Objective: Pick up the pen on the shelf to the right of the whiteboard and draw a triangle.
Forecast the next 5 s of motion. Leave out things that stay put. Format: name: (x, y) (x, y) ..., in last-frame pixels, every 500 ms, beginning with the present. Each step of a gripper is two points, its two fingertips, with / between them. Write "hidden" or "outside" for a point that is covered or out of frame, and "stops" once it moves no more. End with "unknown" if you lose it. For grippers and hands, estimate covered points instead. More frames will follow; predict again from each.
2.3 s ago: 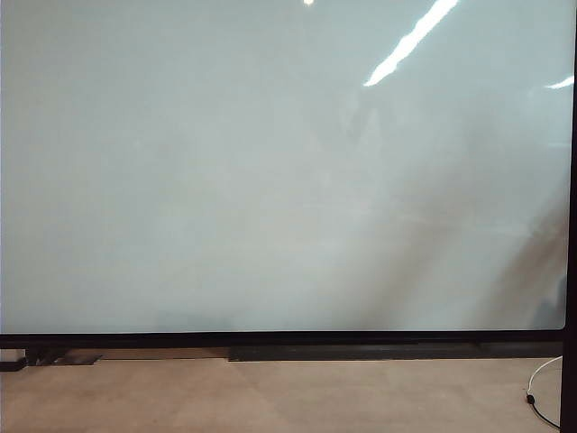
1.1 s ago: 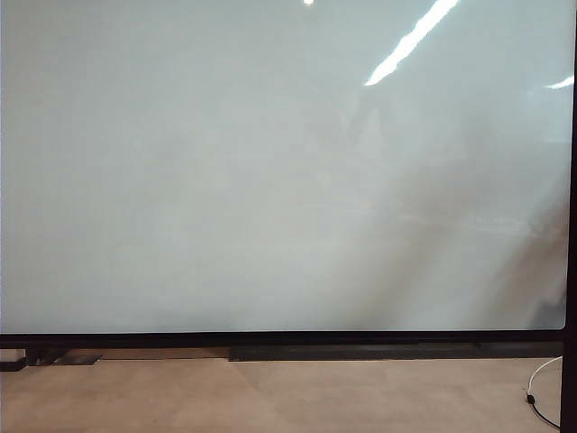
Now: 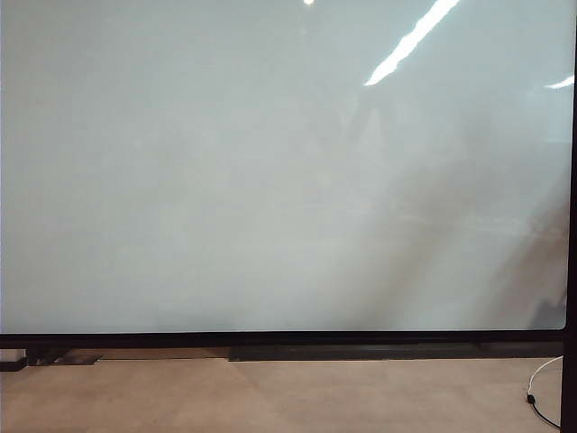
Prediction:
white marker pen: hidden hidden hidden hidden hidden hidden (403, 34) (337, 37) (323, 41) (311, 46) (308, 51)
robot's right gripper: outside outside outside outside outside outside (433, 17)/(439, 19) (342, 28)/(347, 29) (328, 21)/(334, 22) (322, 41)/(328, 42) (320, 45)/(326, 46)

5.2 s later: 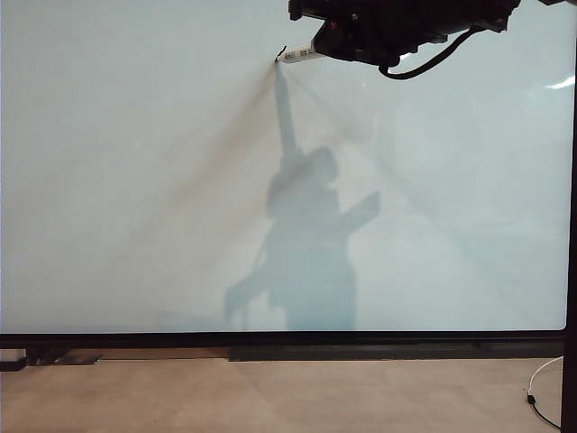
white marker pen: (307, 52) (295, 79) (287, 92) (281, 104) (275, 119) (268, 133) (259, 142) (258, 145) (255, 149) (239, 163) (233, 174)
robot's right gripper: (319, 47)/(324, 48) (307, 75)/(313, 76) (299, 87)/(305, 88) (294, 101)/(299, 102) (286, 114)/(292, 115) (278, 131)/(284, 132) (268, 138)/(273, 139) (267, 145)/(272, 145) (267, 145)/(272, 146) (253, 161)/(259, 161) (236, 174)/(241, 175)

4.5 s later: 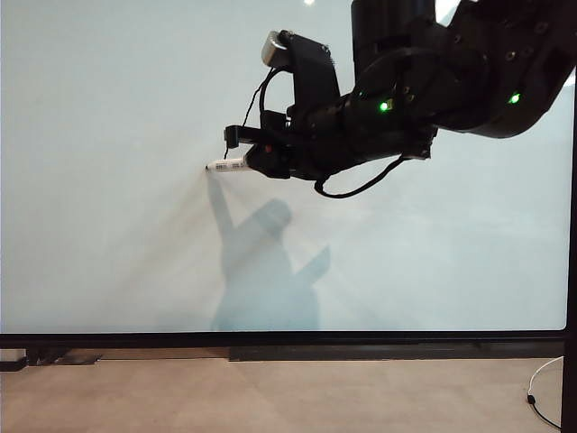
white marker pen: (238, 164) (232, 175) (227, 186) (224, 198) (224, 204) (225, 203) (243, 206) (263, 204) (294, 203) (324, 203) (363, 195)
robot's right gripper: (251, 162)/(256, 162) (236, 175)/(241, 175) (234, 183)/(240, 184) (233, 202)/(239, 203) (231, 200)/(236, 201) (236, 198)/(241, 199) (252, 204)/(258, 204) (279, 197)/(284, 197) (313, 197)/(318, 198) (347, 197)/(352, 198) (376, 187)/(381, 187)

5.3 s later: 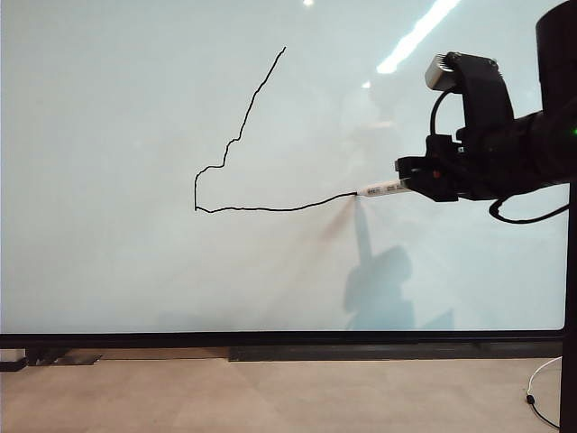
white marker pen: (395, 187) (435, 195) (480, 195) (446, 142) (380, 73) (345, 45) (335, 45) (336, 48) (339, 54) (348, 63) (362, 78)
robot's right gripper: (413, 180)/(418, 180) (451, 189)/(456, 189) (494, 192)/(499, 192) (479, 148)/(485, 148) (389, 50)/(395, 52) (360, 39)/(365, 40) (347, 36)/(352, 37) (349, 41)/(355, 42) (354, 49)/(359, 49) (364, 60)/(370, 61) (384, 79)/(389, 80)

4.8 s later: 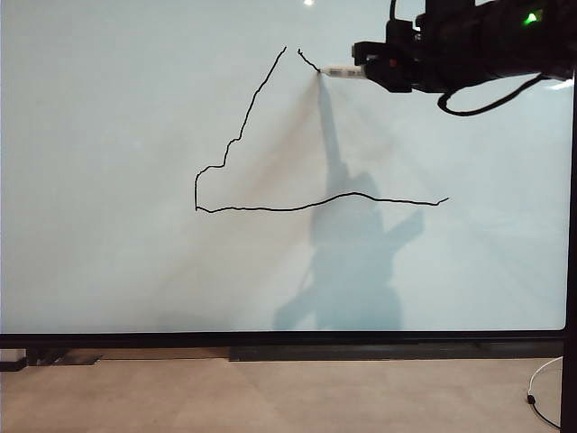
white marker pen: (356, 72) (370, 84) (388, 102) (403, 125) (418, 145) (429, 154) (441, 166) (453, 180) (470, 191) (473, 204) (481, 193)
robot's right gripper: (372, 70)/(378, 70) (390, 85)/(395, 85) (415, 104)/(420, 104) (419, 137)/(424, 137) (443, 159)/(448, 159) (455, 166)/(460, 166) (466, 178)/(472, 178) (478, 189)/(484, 189) (494, 201)/(499, 201) (498, 212)/(503, 212) (507, 219)/(512, 219)

